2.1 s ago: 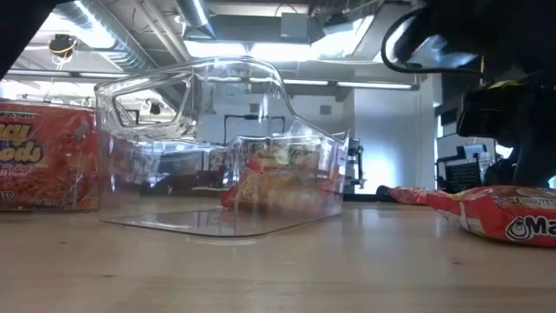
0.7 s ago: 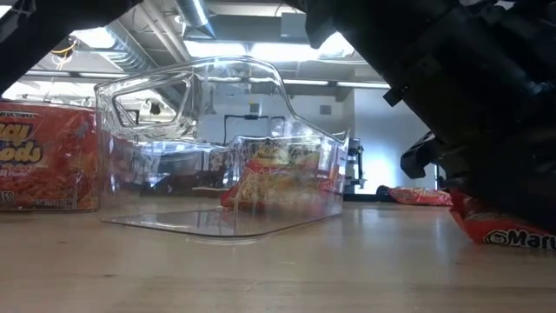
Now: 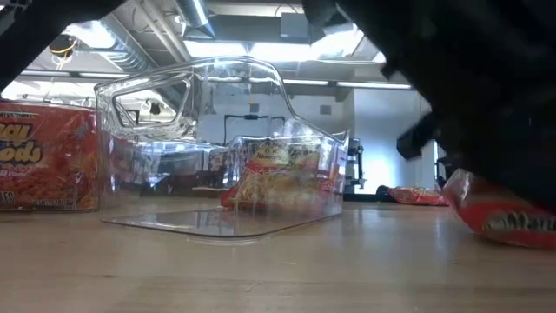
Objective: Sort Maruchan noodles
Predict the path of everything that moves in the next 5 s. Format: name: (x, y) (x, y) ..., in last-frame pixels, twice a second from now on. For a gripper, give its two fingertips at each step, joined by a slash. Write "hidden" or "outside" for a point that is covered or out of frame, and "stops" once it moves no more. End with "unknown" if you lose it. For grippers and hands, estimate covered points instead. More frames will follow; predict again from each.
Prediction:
clear plastic bin: (222, 150) (222, 150) (222, 150) (222, 150) (223, 150) (313, 154) (351, 155) (358, 156) stops
red Maruchan ramen packet: (281, 178) (281, 178) (281, 178) (281, 178) (281, 178) (303, 179) (311, 179) stops
red Maruchan ramen packet: (521, 211) (519, 194) (516, 177) (520, 175) (517, 176) (502, 96) (437, 42) (333, 132) (325, 170) (329, 171) (329, 171)
robot's left gripper: outside (422, 53)/(442, 40) (258, 20)/(257, 14) (161, 18)/(154, 12) (91, 111)/(83, 108) (202, 103)/(201, 92) (256, 137)/(262, 130) (260, 153)/(266, 148) (266, 148)/(272, 142) (270, 146)/(277, 139) (205, 79)/(208, 57)
robot's right gripper: (539, 169)/(535, 175) (524, 147)/(524, 147) (520, 134)/(519, 135) (524, 136)/(523, 137) (521, 138)/(520, 139) (504, 64)/(503, 65) outside (335, 106)/(335, 106) (321, 152)/(320, 151) (341, 111)/(325, 109) (475, 40)/(444, 50)

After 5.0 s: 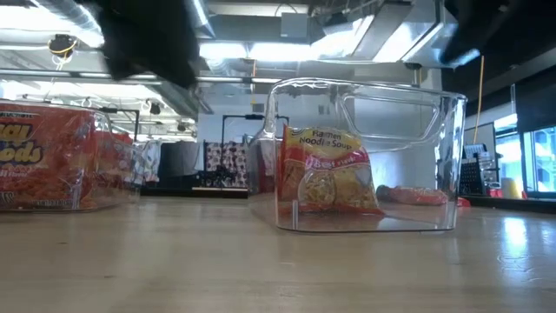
red Maruchan ramen packet: hidden hidden hidden hidden hidden hidden (297, 188) (283, 186) (268, 180) (328, 239) (325, 230)
robot's left gripper: (205, 79)/(208, 57) outside outside outside (135, 210)/(124, 195) (300, 177)/(304, 157) (202, 120)/(186, 60) (198, 102)/(175, 31) (57, 60)/outside (177, 311)/(169, 305) (210, 282)/(204, 272)
robot's right gripper: (475, 40)/(444, 50) (551, 63)/(502, 77) (532, 66)/(490, 76) (533, 70)/(492, 82) (518, 96)/(490, 114) (495, 105)/(471, 158) (440, 92)/(430, 211) (335, 115)/(357, 219) (329, 103)/(353, 212) (275, 84)/(315, 222) (253, 15)/(283, 174)

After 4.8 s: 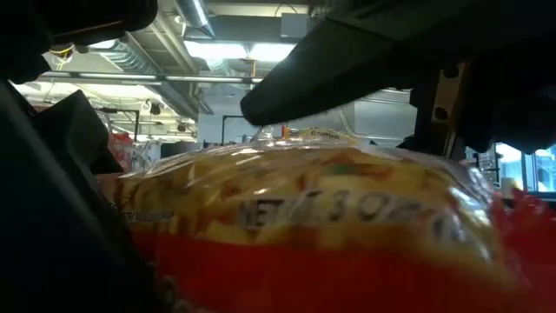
red Maruchan ramen packet: (321, 239) (330, 217) (337, 142) (344, 67) (341, 28) (349, 115) (352, 172) (348, 178) stops
robot's left gripper: (185, 310)/(174, 307) (225, 266)/(220, 252) outside outside outside (140, 223)/(85, 125) (166, 192)/(127, 18) (124, 36)/outside (274, 65)/(280, 50) (281, 84)/(289, 73) (280, 85)/(288, 74)
robot's right gripper: (254, 51)/(295, 207) (257, 51)/(273, 144) (288, 30)/(287, 39) outside (345, 1)/(343, 1) (350, 113)/(347, 112) (357, 158)/(344, 154) (384, 80)/(359, 78) (415, 108)/(422, 104) (415, 156)/(418, 156) (414, 184)/(414, 184)

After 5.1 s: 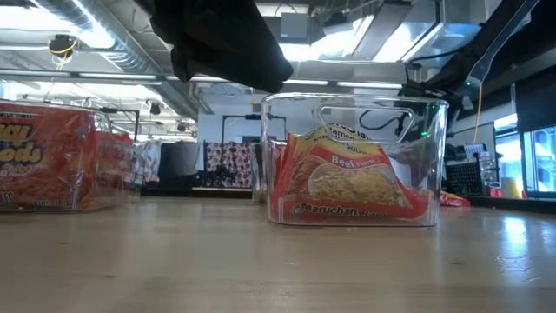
clear plastic bin: (353, 159) (353, 159) (353, 159) (353, 159) (353, 159) (353, 159) (353, 159) (353, 159) (353, 159) (337, 159) (334, 159)
red Maruchan ramen packet: (425, 197) (440, 197) (475, 200) (510, 204) (516, 211) (504, 221) (491, 230) (491, 230) (487, 235) (493, 239) (502, 255)
robot's left gripper: (280, 85)/(288, 74) (279, 85)/(287, 73) (277, 88)/(285, 76) (276, 86)/(283, 73) (269, 68)/(276, 49) outside (321, 62)/(337, 15) (444, 152)/(482, 122) (424, 176)/(459, 154) (417, 235)/(454, 224) (431, 225)/(470, 211)
robot's right gripper: (414, 185)/(414, 185) (424, 189)/(424, 189) (441, 196)/(441, 196) (501, 190)/(501, 190) outside outside outside outside (502, 161)/(495, 207) (536, 163)/(514, 235) outside

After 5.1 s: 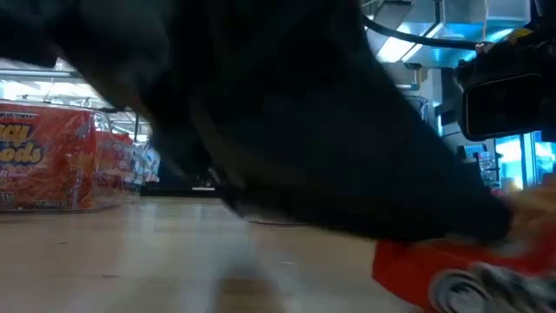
red Maruchan ramen packet: (504, 259) (508, 256) (513, 252) (469, 265) (434, 265) (391, 191) (478, 48) (404, 2) (383, 55) (362, 107) (345, 151)
robot's left gripper: (445, 220)/(488, 203) (512, 80)/outside (470, 141)/(520, 89) (457, 95)/(503, 31) (467, 10)/outside (441, 43)/outside outside outside outside outside outside
robot's right gripper: outside outside outside outside outside outside outside outside (335, 19)/(335, 19) (351, 95)/(351, 95) (344, 93)/(330, 101)

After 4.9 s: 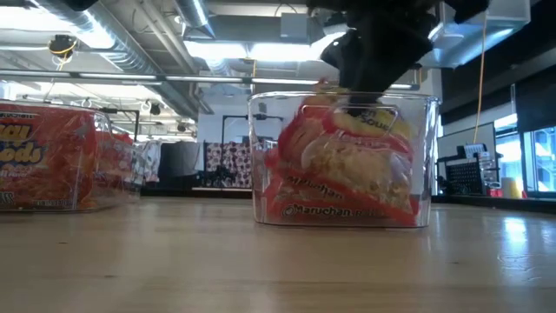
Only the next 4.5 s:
robot's left gripper: outside outside outside (211, 44)/(211, 43) (166, 70)/(166, 70) (149, 75)/(149, 75) stops
robot's right gripper: (355, 103)/(345, 107) (336, 16)/(322, 36) outside outside (454, 29)/(454, 29) (460, 32)/(460, 32) (444, 74)/(444, 74) (441, 79)/(441, 79) stops

